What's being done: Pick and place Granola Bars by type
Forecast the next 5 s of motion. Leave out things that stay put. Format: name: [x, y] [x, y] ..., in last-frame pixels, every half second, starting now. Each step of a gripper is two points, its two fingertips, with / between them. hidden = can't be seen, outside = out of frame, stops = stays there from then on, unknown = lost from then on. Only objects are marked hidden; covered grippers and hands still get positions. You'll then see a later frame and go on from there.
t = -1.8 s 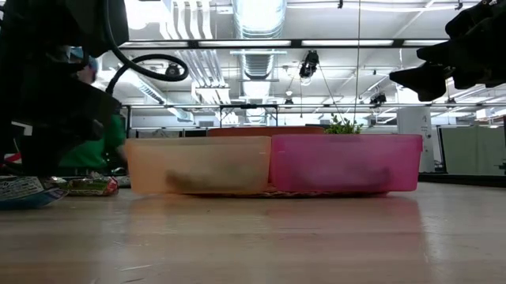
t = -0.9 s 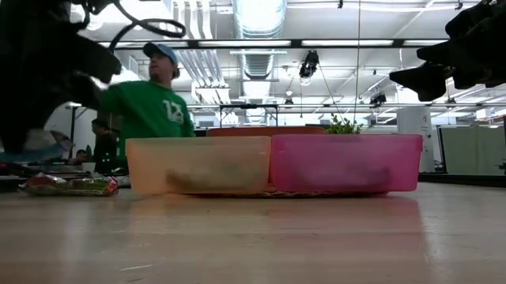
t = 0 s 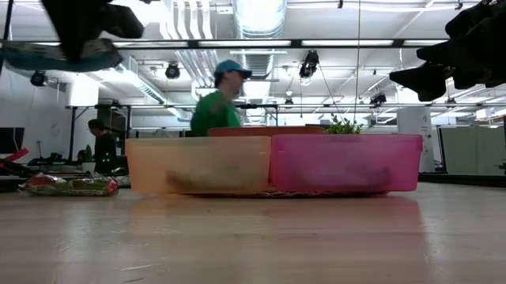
blue granola bar: [61, 55] [146, 69] [206, 99] [222, 137] [220, 161] hidden hidden hidden hidden hidden hidden
robot's left gripper: [85, 62]/[85, 62] [164, 76]/[164, 76] [217, 105]/[217, 105] [232, 141]/[232, 141] [230, 171]/[230, 171] [227, 178]/[225, 179] [230, 145]/[221, 145] [204, 115]/[191, 112] [161, 123]/[141, 125] [154, 132]/[139, 132] [162, 128]/[152, 129]

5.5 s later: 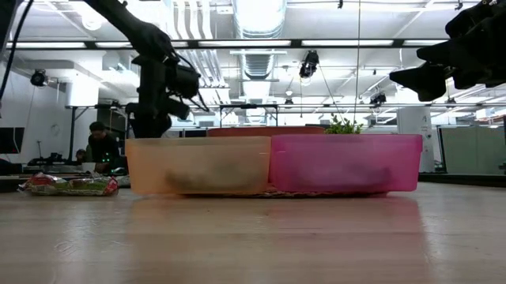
blue granola bar: [136, 181] [136, 181] [136, 181] [127, 162] [108, 134] [73, 101] [73, 89] [127, 96] [181, 102] [213, 106] hidden
robot's left gripper: [157, 153]/[148, 154] [148, 174]/[137, 176] [141, 183]/[133, 185] [137, 176]/[137, 176] [137, 132]/[136, 132] [99, 107]/[99, 107] [108, 81]/[108, 81] [190, 80]/[190, 79] [222, 105]/[222, 105] [230, 123]/[230, 123] [229, 156]/[229, 156]

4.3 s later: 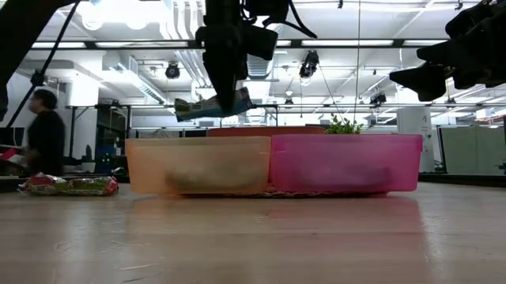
robot's left gripper: [230, 110]/[230, 110] [224, 146]/[224, 146] [230, 172]/[230, 172] [231, 178]/[229, 179] [226, 169]/[220, 171] [234, 104]/[228, 99] [224, 56]/[216, 43] [196, 60]/[180, 42] [126, 105]/[99, 95] [97, 145]/[65, 144] [97, 164]/[68, 165]

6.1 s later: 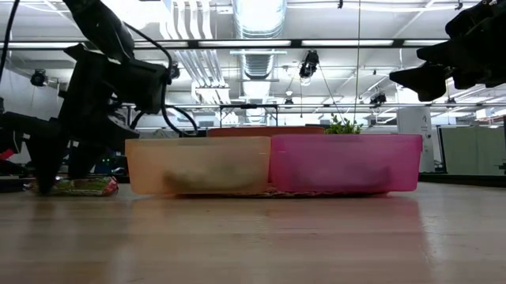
green and red granola bar: [72, 186] [83, 184] [88, 145] [92, 106] [159, 88] [223, 83] [270, 90] [278, 115] [296, 120] [311, 129] [319, 132]
robot's left gripper: [80, 189]/[57, 191] [76, 187]/[76, 187] [91, 144]/[91, 144] [85, 114]/[85, 114] [145, 91]/[145, 91] [209, 93]/[209, 93] [251, 101]/[251, 101] [261, 121]/[261, 121] [280, 128]/[280, 128] [295, 137]/[295, 137] [303, 146]/[303, 146]

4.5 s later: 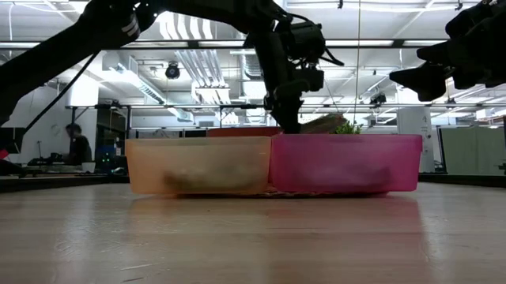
robot's left gripper: [295, 137]/[295, 137] [303, 146]/[303, 146] [297, 167]/[297, 167] [291, 174]/[291, 174] [290, 165]/[290, 166] [283, 154]/[284, 156] [273, 119]/[274, 119] [254, 106]/[253, 104] [209, 109]/[206, 106] [155, 112]/[139, 99] [126, 117]/[108, 100]

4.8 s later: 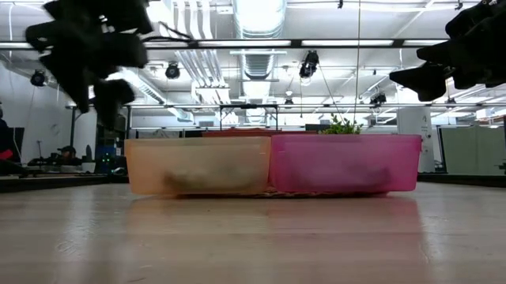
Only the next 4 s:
robot's left gripper: [118, 125]/[92, 111] [150, 100]/[139, 76] [155, 93]/[144, 69] [148, 92]/[136, 67] [141, 96]/[132, 72] [133, 87]/[122, 63] stops

